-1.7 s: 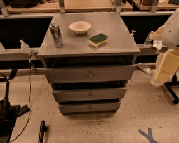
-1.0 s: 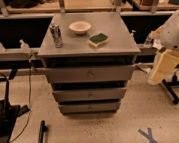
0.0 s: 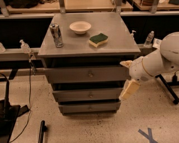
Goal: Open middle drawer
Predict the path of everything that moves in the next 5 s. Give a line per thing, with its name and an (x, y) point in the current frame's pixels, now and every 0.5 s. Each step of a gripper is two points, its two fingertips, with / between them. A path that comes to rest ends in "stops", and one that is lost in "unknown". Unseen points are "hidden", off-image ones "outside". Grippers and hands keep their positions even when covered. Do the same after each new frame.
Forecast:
robot gripper: (120, 63)/(121, 99) (118, 70)/(116, 106) (115, 76)/(111, 108) (113, 79)/(106, 108) (110, 84)/(106, 113) (109, 90)/(110, 118) (108, 92)/(111, 119) (107, 91)/(110, 117) (105, 87)/(109, 112) (105, 86)/(109, 110) (105, 85)/(108, 109)

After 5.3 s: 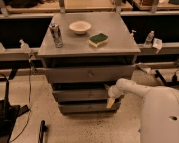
gray wooden drawer: (89, 92) (89, 92) (89, 92) (89, 92) (89, 92) (89, 92) (89, 92) (89, 92) (89, 94) (90, 97) (90, 99)
robot gripper: (105, 85)/(108, 108) (105, 87)/(108, 110) (104, 90)/(108, 114) (104, 91)/(108, 116) (103, 89)/(107, 115) (103, 88)/(107, 112) (103, 86)/(105, 109) (103, 86)/(104, 108) (103, 91)/(103, 105) (103, 97)/(105, 110) (104, 101)/(107, 116)

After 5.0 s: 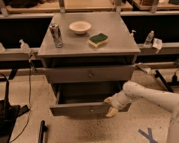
gray wooden drawer: (90, 99) (90, 99) (90, 99) (90, 99) (90, 99) (90, 99) (90, 99) (91, 100) (91, 102) (91, 103) (91, 104)
robot gripper: (104, 101)/(107, 116) (105, 102)/(107, 112) (105, 103)/(107, 109) (106, 104)/(106, 105) (104, 102)/(105, 103) (103, 100)/(104, 101) (102, 100)/(103, 102) (103, 102)/(104, 103) (104, 104)/(105, 106) (103, 105)/(104, 107) (102, 106)/(103, 108)

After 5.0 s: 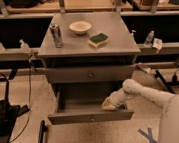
robot gripper: (102, 106)/(103, 108) (101, 106)/(102, 109) (101, 107)/(102, 109) (101, 108)/(102, 110) (102, 112)/(103, 114) (103, 113)/(104, 116) (102, 111)/(103, 114) (101, 111)/(102, 113) (101, 112)/(102, 115) (100, 114)/(102, 116) (101, 115)/(102, 117)

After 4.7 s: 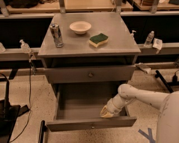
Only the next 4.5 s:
robot gripper: (100, 115)/(102, 117) (101, 115)/(102, 118) (101, 115)/(102, 118) (101, 115)/(102, 118) (101, 115)/(102, 118) (101, 115)/(102, 118) (101, 110)/(102, 119) (101, 107)/(103, 121) (100, 111)/(102, 118) (100, 113)/(101, 115)

